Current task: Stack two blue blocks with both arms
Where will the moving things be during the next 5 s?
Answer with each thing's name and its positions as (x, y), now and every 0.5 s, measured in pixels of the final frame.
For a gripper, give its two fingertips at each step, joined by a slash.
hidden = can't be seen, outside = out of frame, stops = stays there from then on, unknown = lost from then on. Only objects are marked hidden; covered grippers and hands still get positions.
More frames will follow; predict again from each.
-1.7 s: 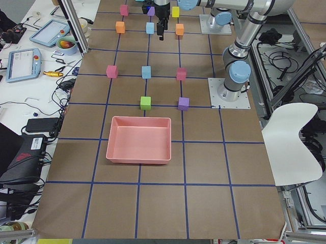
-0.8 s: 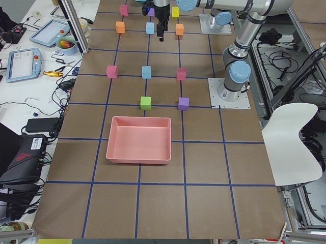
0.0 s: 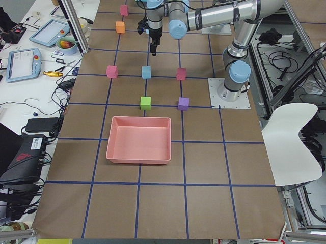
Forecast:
light blue block: (146, 72) (146, 72) (146, 72) (146, 72) (146, 73) (145, 74) (144, 74) (141, 72) (142, 70) (142, 68) (144, 64)
light blue block: (150, 28) hidden hidden hidden (150, 28) (154, 30) (158, 33) hidden hidden hidden hidden
robot's left gripper: (154, 56)/(158, 46) (150, 65)/(153, 55) (147, 69)/(150, 59) (144, 73)/(147, 63) (145, 79)/(148, 70) (145, 79)/(148, 71) (144, 77)/(146, 72) (141, 74)/(143, 70) (141, 72)/(142, 67) (142, 71)/(144, 66) (144, 69)/(145, 64)
robot's right gripper: outside (142, 13)/(142, 6) (145, 25)/(145, 19) (150, 31)/(150, 24) (150, 31)/(150, 26) (149, 28)/(150, 24) (158, 36)/(159, 32) (164, 47)/(164, 43) (166, 51)/(166, 47) (167, 52)/(168, 48) (165, 51)/(166, 45)

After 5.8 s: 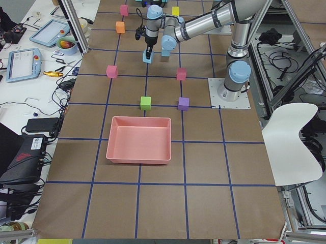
light blue block: (148, 57) (155, 47) (160, 45) (163, 45) stops
robot's left gripper: (148, 60)/(150, 55) (156, 50)/(157, 46) (160, 47)/(162, 42) (163, 47)/(165, 43) (165, 48)/(166, 43) (165, 47)/(166, 43) (166, 50)/(168, 43) (165, 34)/(168, 25) (157, 39)/(159, 30) (150, 44)/(154, 34) (153, 44)/(155, 35)
robot's right gripper: (155, 29)/(157, 23) (152, 9)/(154, 3) outside outside outside outside stops

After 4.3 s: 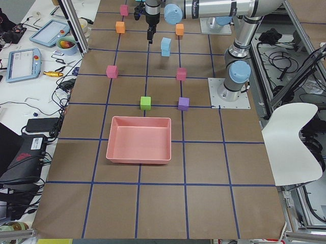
robot's left gripper: (151, 44)/(154, 34) (152, 44)/(155, 35) (153, 44)/(156, 35) (154, 45)/(157, 35) (156, 48)/(158, 38) (157, 48)/(159, 38) (158, 46)/(160, 36) (159, 48)/(162, 39) (159, 49)/(161, 39) (160, 46)/(162, 37) (160, 46)/(163, 36)

